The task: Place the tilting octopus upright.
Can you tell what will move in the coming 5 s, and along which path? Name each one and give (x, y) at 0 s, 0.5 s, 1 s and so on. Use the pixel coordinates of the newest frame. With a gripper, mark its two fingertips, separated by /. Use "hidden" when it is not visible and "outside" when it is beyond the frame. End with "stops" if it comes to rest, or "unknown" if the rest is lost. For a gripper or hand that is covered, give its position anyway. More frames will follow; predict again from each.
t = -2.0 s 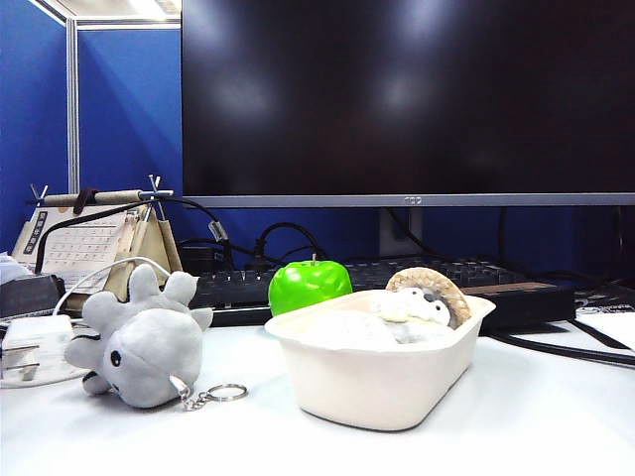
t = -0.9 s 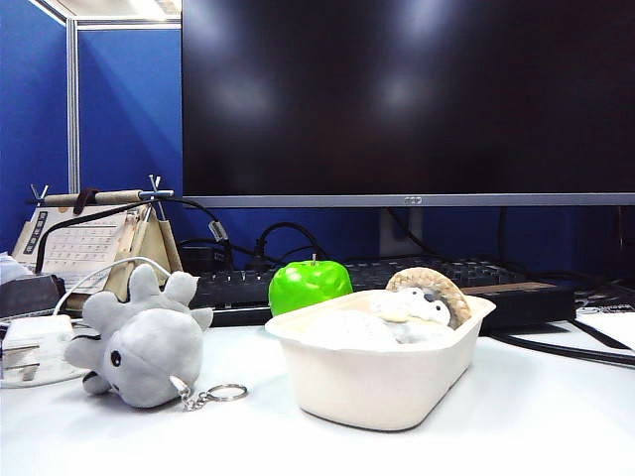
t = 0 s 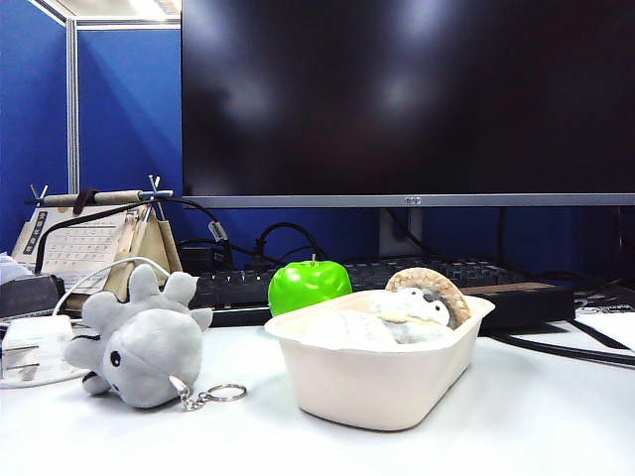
robot's left gripper: outside outside (102, 50)/(103, 47) (77, 137)/(79, 136) (47, 206)/(51, 204) (130, 197)/(133, 194) (122, 266)/(147, 248) (140, 272)/(164, 258) (130, 312)/(158, 300) (133, 311)/(162, 298) (138, 310)/(167, 295)
robot's right gripper: outside outside outside (441, 86)/(443, 89) (353, 166)/(356, 167) (328, 140)/(331, 141) stops

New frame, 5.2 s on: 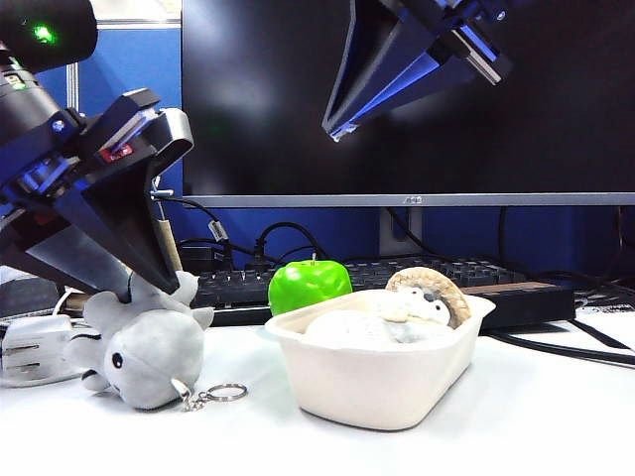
grey octopus plush keychain: (141, 339) (139, 343) (138, 349) (207, 289) (209, 252) (186, 197) (193, 150) (195, 148) (207, 152) (209, 152) (207, 145)
robot's left gripper: (146, 307)/(174, 291) (145, 336)/(159, 329) (160, 337)/(162, 336) (231, 265)/(233, 262) (201, 293)/(203, 291) (192, 177)/(192, 173) (193, 117)/(192, 112) (193, 118)/(193, 113) (210, 130)/(209, 126) (211, 126)/(211, 122) (210, 117)/(210, 113)
robot's right gripper: (326, 137)/(329, 138) (326, 137)/(328, 139) (329, 141)/(331, 142) (341, 154)/(343, 155) (350, 163)/(352, 164) (349, 163)/(352, 164) (348, 161)/(350, 163) (262, 106)/(265, 108) (250, 136)/(271, 153) (239, 126)/(275, 155) (230, 165)/(267, 190)

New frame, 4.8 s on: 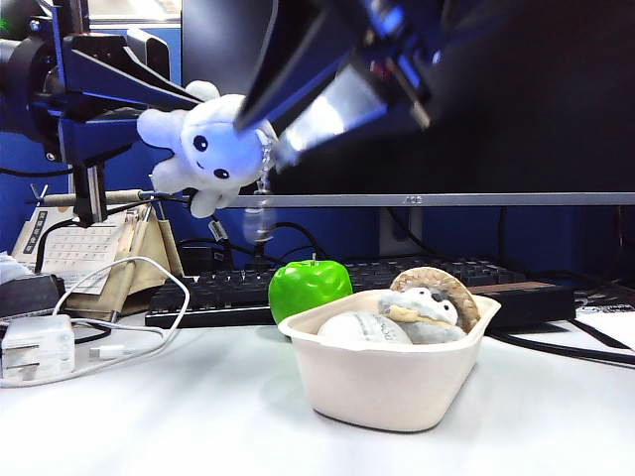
grey octopus plush keychain: (207, 148) (207, 142) (209, 140) (215, 151) (234, 145) (293, 157) (406, 151) (579, 178) (618, 211) (626, 255) (627, 301)
robot's left gripper: (211, 122)/(211, 118) (210, 117)/(210, 113) (211, 117)/(210, 113) (213, 126)/(213, 122) (212, 173)/(217, 123) (210, 185)/(218, 97) (210, 184)/(218, 96) (210, 184)/(218, 95) (228, 185)/(232, 81) (227, 195)/(227, 97) (247, 230)/(256, 159)
robot's right gripper: (235, 137)/(271, 165) (241, 172)/(253, 179) (250, 176)/(253, 178) (260, 187)/(263, 189) (275, 149)/(278, 151) (334, 189)/(337, 190) (479, 153)/(482, 154) outside outside outside outside

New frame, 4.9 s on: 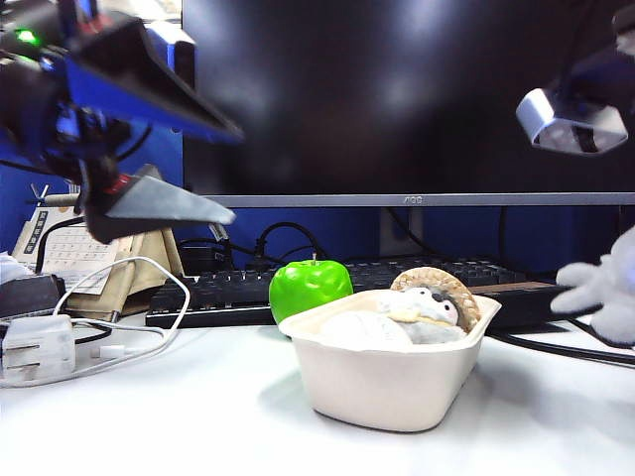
grey octopus plush keychain: (625, 288) (631, 343) (629, 376) (623, 386) stops
robot's left gripper: (230, 218)/(235, 143) (295, 276)/(321, 231) (303, 296)/(338, 272) (302, 297)/(337, 272) (302, 297)/(337, 273) (295, 217)/(328, 182) outside outside outside outside outside

